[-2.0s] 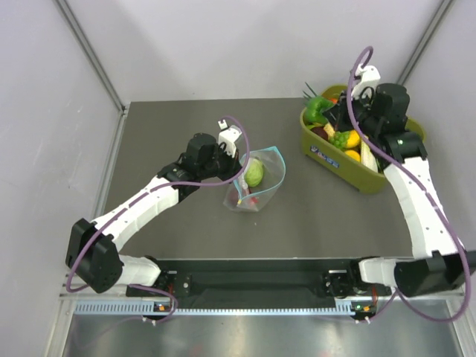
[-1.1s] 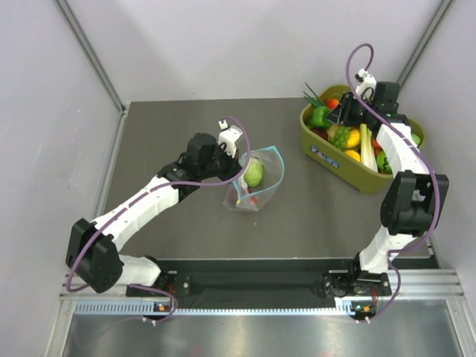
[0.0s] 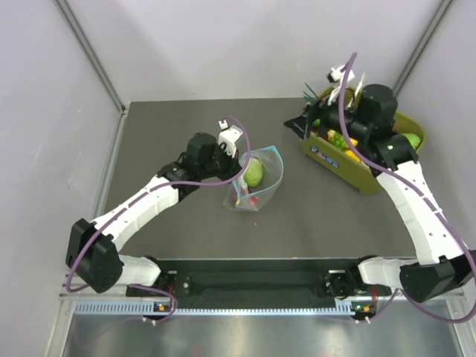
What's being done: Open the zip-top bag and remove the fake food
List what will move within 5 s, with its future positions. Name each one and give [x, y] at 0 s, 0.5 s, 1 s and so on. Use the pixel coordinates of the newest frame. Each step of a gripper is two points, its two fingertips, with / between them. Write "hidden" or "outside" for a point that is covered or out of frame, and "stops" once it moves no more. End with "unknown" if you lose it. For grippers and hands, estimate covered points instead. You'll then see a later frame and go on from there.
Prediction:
clear zip-top bag: [255, 181] [255, 181] [255, 182] [252, 185] [248, 190] [247, 191] [248, 189] [243, 182] stops
red chili pepper: [249, 194] [249, 194] [250, 195] [249, 196] [247, 194] [247, 193] [250, 188] [253, 182] [268, 170] [303, 141] [338, 115]
dark red plum: [234, 198] [234, 198] [234, 198] [233, 197] [231, 197] [230, 196] [231, 192] [236, 187] [241, 187] stops
robot's left gripper: [242, 169]/[242, 169] [242, 169]/[242, 169] [242, 169]/[242, 169] [245, 172]/[245, 172] [246, 181]/[246, 181] [246, 184]/[246, 184] [246, 181]/[246, 181] [244, 171]/[244, 171] [236, 171]/[236, 171] stops
robot's right gripper: [284, 121]/[302, 110] [247, 166]/[257, 155] [252, 183]/[262, 177] [251, 200]/[260, 194] [246, 212]/[256, 206] [248, 207]/[255, 204] [254, 203]/[260, 200] [260, 191]/[266, 187] [277, 188]/[283, 183] [314, 153]/[322, 150] [353, 126]/[360, 127]

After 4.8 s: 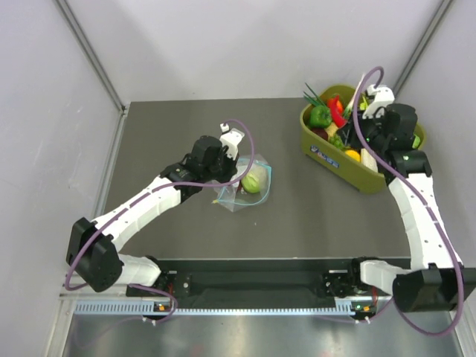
red chili pepper: [336, 113] [343, 120] [348, 125] stops
pale green cauliflower: [254, 179] [254, 179] [254, 180] [254, 180] [254, 180] [253, 180] [253, 181] [251, 181] [250, 181] [249, 178] [249, 171]
robot's right gripper: [340, 131]/[348, 130] [350, 131]/[356, 131] [350, 133]/[371, 136] [353, 114]/[377, 111] [263, 166]/[278, 155] [239, 188]/[252, 178] [240, 186]/[255, 177] [244, 180]/[260, 171] [236, 193]/[250, 182] [240, 189]/[256, 178] [248, 177]/[265, 168]

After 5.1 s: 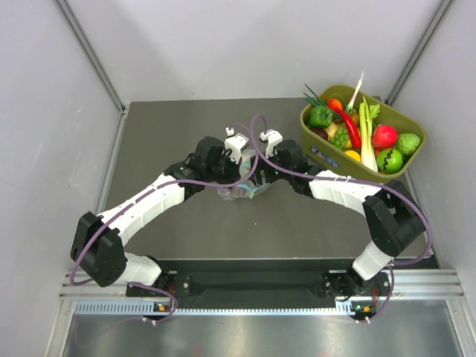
robot's right gripper: [250, 175]/[266, 167] [248, 173]/[263, 166] [250, 168]/[265, 162] [245, 172]/[260, 166] [242, 176]/[259, 170] [242, 173]/[260, 168] [239, 167]/[257, 164] [242, 168]/[260, 167] [239, 171]/[257, 172] [235, 170]/[253, 172] [236, 166]/[244, 167]

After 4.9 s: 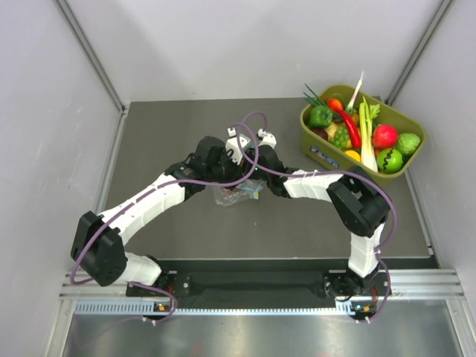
clear zip-top bag: [239, 176] [241, 176] [246, 179] [253, 178] [251, 184] stops
pale green cauliflower: [242, 165] [245, 165] [247, 175] [255, 181] [254, 181] [273, 160] [307, 134] [350, 118] [354, 93] [340, 94] [339, 95]
dark red plum: [229, 192] [227, 191] hidden hidden hidden [248, 190] stops
robot's left gripper: [244, 180]/[244, 180] [240, 177]/[240, 177] [233, 174]/[233, 174] stops
robot's right gripper: [236, 166]/[244, 167] [243, 171]/[251, 171] [250, 176]/[258, 175] [260, 180]/[268, 177] [260, 182]/[267, 179] [274, 168]/[280, 165] [313, 139]/[320, 138] [357, 122]/[365, 124] [358, 95]/[365, 98] [341, 97]/[348, 99] [342, 102]/[350, 104]

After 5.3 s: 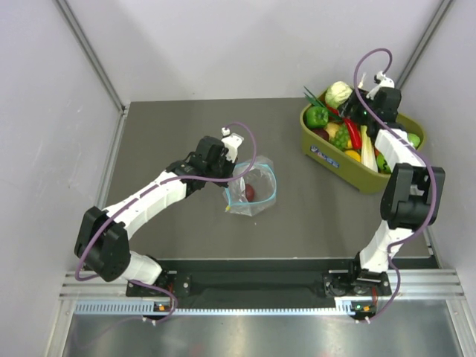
clear zip-top bag: [251, 187] [251, 187] [251, 187] [251, 189] [251, 189] [252, 186] [257, 184] [264, 184] [263, 180] [261, 177] [258, 176]
robot's left gripper: [231, 177]/[231, 177] [231, 177]/[231, 177] [232, 177]/[232, 177] [234, 178]/[234, 178] [236, 178]/[236, 178] [241, 180]/[241, 180] [231, 173]/[245, 181] [232, 175]/[248, 180] [247, 173]/[248, 173] [246, 173]/[246, 173] [243, 183]/[243, 183]
robot's right gripper: [338, 109]/[353, 114] [346, 103]/[365, 109] [327, 108]/[346, 105] [249, 185]/[256, 176] [244, 198]/[254, 193] [256, 194]/[268, 190] [268, 189]/[279, 188] [266, 187]/[277, 185] [263, 190]/[274, 188] [259, 184]/[270, 182] [255, 176]/[265, 174]

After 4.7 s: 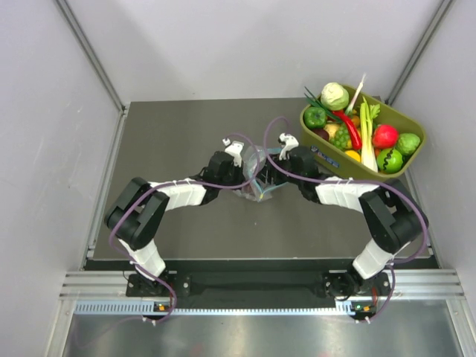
clear zip-top bag: [259, 176] [257, 177] [257, 182] [260, 187] [264, 191] stops
dark red plum: [248, 188] [250, 190] [253, 190] [262, 182] [278, 168] [335, 142] [360, 147] [366, 155] [357, 153] stops
robot's left gripper: [244, 179]/[244, 179] [243, 183]/[243, 183] [244, 184]/[244, 184] [244, 186]/[244, 186] [239, 184]/[239, 184] [233, 183]/[237, 184] [223, 171]/[241, 175] [218, 169]/[238, 174] [210, 157]/[233, 160] [189, 142]/[215, 142] [177, 142]/[205, 141]
robot's right gripper: [257, 175]/[268, 173] [252, 180]/[262, 177] [250, 193]/[261, 189] [256, 197]/[266, 194] [272, 173]/[282, 170] [322, 149]/[335, 149] [366, 146]/[379, 151] [367, 148]/[391, 159] [361, 137]/[388, 144] [340, 148]/[368, 149] [341, 149]/[369, 150]

